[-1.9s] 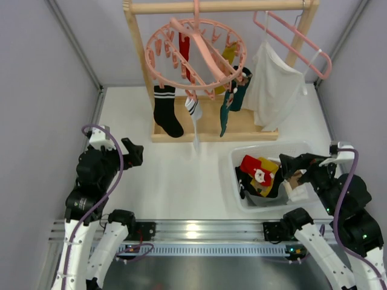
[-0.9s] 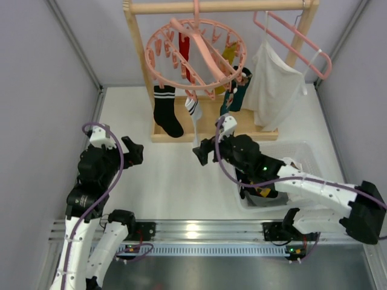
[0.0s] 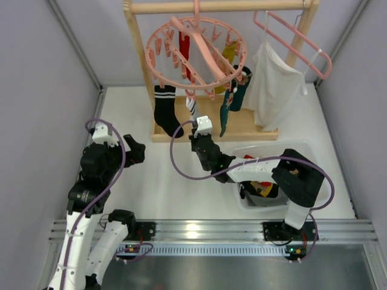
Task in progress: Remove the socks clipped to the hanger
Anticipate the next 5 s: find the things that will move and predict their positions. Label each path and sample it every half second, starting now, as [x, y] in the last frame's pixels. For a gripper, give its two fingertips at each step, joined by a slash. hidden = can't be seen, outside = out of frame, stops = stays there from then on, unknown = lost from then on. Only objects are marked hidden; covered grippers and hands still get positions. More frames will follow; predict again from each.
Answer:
white striped sock: [194, 120] [193, 123] [191, 127] [190, 129] [190, 129] [189, 130] [194, 171] [220, 160] hidden hidden hidden
black striped sock: [167, 112] hidden hidden hidden [167, 111] [166, 111] [167, 112] [171, 115] stops
teal Christmas sock: [226, 111] [225, 112] [225, 114] [226, 111] [226, 111] [226, 109] [224, 111] [232, 108] [231, 106] [230, 104] [230, 103]
red Christmas sock: [185, 55] [185, 56] [186, 56] [185, 56] [183, 57] [184, 55] [185, 56] [181, 60] [178, 61] stops
mustard yellow sock: [226, 66] [226, 69] [226, 71] [226, 69] [225, 68] [225, 66] [225, 68] [223, 68] [221, 68] [219, 67] [218, 66]
robot's left gripper: [123, 150]/[144, 145] [136, 112]/[157, 108] [177, 102]/[203, 104] [173, 100]/[200, 100] [177, 97]/[200, 96] [184, 94]/[196, 94] [187, 93]/[194, 93] [165, 103]/[191, 101] [129, 136]/[154, 134] [135, 146]/[159, 147] [129, 146]/[154, 146]
robot's right gripper: [193, 132]/[194, 132] [184, 144]/[185, 144] [186, 150]/[187, 149] [184, 155]/[185, 155] [184, 156]/[184, 156] [182, 158]/[183, 158] [186, 165]/[186, 165] [220, 161]/[220, 161] [279, 148]/[279, 148] [296, 152]/[299, 153] [257, 145]/[277, 149]

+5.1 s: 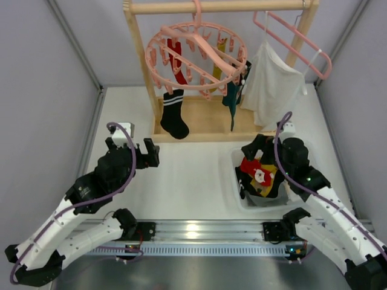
black striped sock: [174, 116] [174, 118] [175, 115] [175, 118] [191, 128] [203, 126] [211, 130] [217, 133] stops
teal Christmas sock: [230, 103] [229, 104] [231, 103] [229, 104] [231, 101] [243, 85] [238, 85] [242, 82] [241, 82] [240, 82] [238, 85]
teal Christmas sock: [242, 82] [241, 83] [242, 82] [241, 83] [238, 79] [228, 70] [220, 67] [221, 67] [220, 68] [218, 69] [219, 71]
red Christmas sock: [176, 62] [177, 62] [177, 62] [176, 62] [174, 63] [165, 74] [163, 79] stops
mustard yellow sock: [218, 65] [218, 66] [218, 66] [218, 66] [217, 65] [203, 59] [193, 62] hidden hidden [195, 62] [193, 63]
robot's left gripper: [134, 146]/[158, 147] [165, 148]/[184, 152] [164, 122]/[180, 128] [176, 116]/[178, 118] [194, 130]/[194, 130] [209, 134]/[209, 134] [218, 134]/[218, 134] [223, 133]/[223, 133] stops
robot's right gripper: [243, 147]/[262, 148] [227, 160]/[241, 153] [231, 171]/[241, 158] [231, 174]/[241, 160] [230, 151]/[241, 139] [218, 102]/[235, 97] [199, 103]/[216, 96] [204, 98]/[220, 92] [203, 100]/[216, 94] [207, 100]/[215, 97] [207, 95]/[213, 93]

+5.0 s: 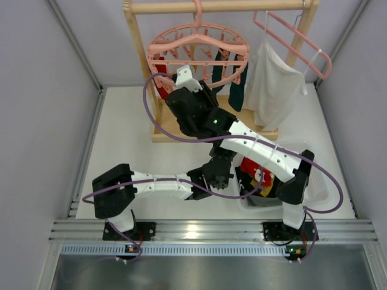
black striped sock: [218, 133] [211, 155] [212, 162] [233, 168] [267, 164] [274, 168] stops
teal Christmas sock: [238, 86] [239, 85] [239, 88] [241, 88] [239, 90] [241, 89] [239, 92] [240, 91] [239, 92] [239, 93] [229, 103]
teal Christmas sock: [219, 71] [220, 72] [220, 73] [222, 74] [221, 77] [222, 76] [224, 78] [223, 76] [224, 79] [225, 77] [230, 82]
red Christmas sock: [161, 79] [163, 81] [166, 81] [165, 78] [164, 81] [166, 78] [165, 80] [166, 78] [165, 79] [166, 78] [171, 72]
mustard yellow sock: [193, 63] [194, 65] [195, 69] [198, 70] [196, 72] [199, 68] [198, 71] [200, 69] [199, 71] [200, 71] [208, 71]
robot's left gripper: [224, 134]/[224, 134] [214, 144]/[214, 144] [211, 157]/[211, 157] [238, 165]/[238, 165] [280, 159]/[280, 160] [277, 153]/[295, 170] [192, 151]/[214, 155] [155, 159]/[175, 157] [158, 162]/[177, 162] [157, 161]/[177, 162] [155, 146]/[171, 149]
robot's right gripper: [207, 95]/[213, 93] [201, 101]/[214, 96] [201, 123]/[227, 110] [240, 141]/[264, 128] [269, 138]/[294, 129] [289, 133]/[319, 132] [259, 136]/[287, 132] [235, 135]/[257, 130] [232, 115]/[249, 110] [232, 105]/[232, 105] [220, 119]/[221, 118]

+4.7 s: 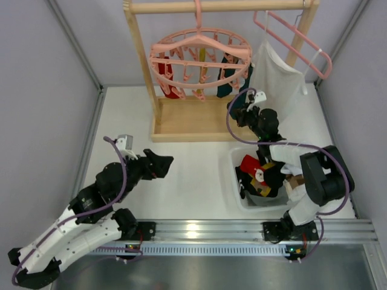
teal Christmas sock: [240, 94] [220, 111] [200, 123] [182, 125] [179, 128] [178, 131] [176, 134] [175, 135] [174, 143] [177, 178] [218, 164]
teal Christmas sock: [227, 76] [232, 87] [232, 100] [214, 114] [215, 114] [225, 111] stops
pink round clip hanger: [200, 59] [196, 59] [193, 58] stops
red Christmas sock: [167, 78] [174, 67] [193, 62] [218, 69] [221, 69] [214, 63] [213, 64] [218, 67] [216, 64] [213, 59] [208, 59]
mustard yellow sock: [202, 70] [213, 72] [228, 80] [233, 99] [235, 99] [239, 92] [237, 92] [239, 96] [238, 93] [237, 90] [233, 88]
robot's left gripper: [154, 158]/[172, 158] [146, 122]/[162, 128] [164, 101]/[191, 103] [159, 100]/[189, 102] [151, 93]/[180, 92] [161, 96]/[188, 96] [173, 99]/[197, 100] [176, 97]/[196, 97] [179, 94]/[192, 94] [183, 94]/[189, 94] [158, 113]/[183, 112]
robot's right gripper: [232, 109]/[232, 109] [212, 130]/[212, 129] [181, 143]/[182, 143] [170, 146]/[171, 146] [168, 151]/[168, 151] [169, 156]/[169, 156] [168, 158]/[168, 157] [167, 159]/[167, 159] [165, 162]/[166, 161] [169, 169]/[170, 168] [209, 157]/[210, 157]

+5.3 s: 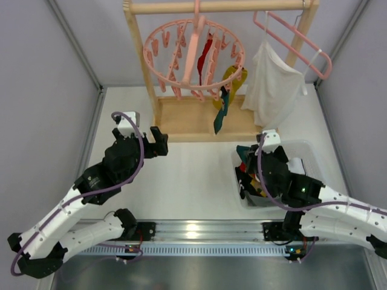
teal Christmas sock: [247, 155] [257, 160] [261, 162] [263, 162] [265, 162] stops
teal Christmas sock: [221, 111] [226, 110] [229, 107] [233, 106] [232, 106] [227, 111] [219, 122] [195, 132] [183, 134] stops
red Christmas sock: [204, 59] [205, 58] [204, 57] [204, 58] [202, 59] [201, 59] [202, 60] [228, 71] [240, 86] [233, 82] [230, 72]
mustard yellow sock: [230, 86] [231, 86] [234, 85] [235, 83] [232, 82] [231, 80] [232, 82] [231, 108] [220, 118] [222, 111] [229, 109]
robot's left gripper: [142, 135]/[166, 135] [134, 147]/[158, 148] [124, 156]/[148, 155] [125, 156]/[149, 156] [126, 156]/[150, 156] [131, 153]/[154, 154] [144, 106]/[167, 108] [168, 95]/[196, 98] [157, 91]/[186, 91] [164, 94]/[190, 94] [170, 96]/[195, 97]
robot's right gripper: [245, 150]/[245, 150] [242, 165]/[263, 162] [236, 152]/[257, 145] [232, 122]/[248, 117] [226, 112]/[235, 109] [229, 113]/[229, 113] [212, 131]/[212, 131] [186, 148]/[186, 148] [181, 148]/[182, 148] [178, 150]/[179, 149] [173, 150]/[174, 150]

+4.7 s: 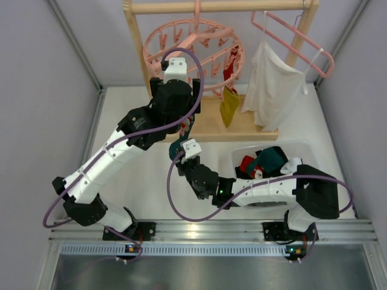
teal Christmas sock: [182, 135] [180, 134] [173, 133] [173, 132] [172, 132] [171, 132] hidden [232, 172] [244, 176] [251, 178] [250, 177]
red Christmas sock: [230, 72] [230, 72] [236, 87] [237, 80] [232, 79] [241, 84] [231, 80] [237, 90] [237, 86] [234, 81] [233, 81]
mustard yellow sock: [229, 106] [229, 111] [213, 117] [221, 116] [219, 114] [220, 119] [216, 114] [216, 120] [213, 117] [212, 112] [215, 111]
robot's left gripper: [168, 95]/[193, 96] [171, 96]/[195, 97] [168, 95]/[192, 96] [164, 94]/[184, 95] [167, 94]/[184, 95] [169, 93]/[181, 94] [169, 91]/[177, 92] [154, 98]/[180, 99] [140, 128]/[165, 130] [132, 141]/[156, 143] [121, 149]/[145, 148]
robot's right gripper: [176, 150]/[176, 150] [172, 150]/[172, 150] [168, 149]/[168, 149] [166, 151]/[167, 151] [165, 153]/[166, 152] [164, 152]/[164, 152] [173, 159]/[174, 159] [217, 160]/[218, 159] [255, 162]/[256, 162] [247, 171]/[252, 171] [242, 158]/[261, 157]

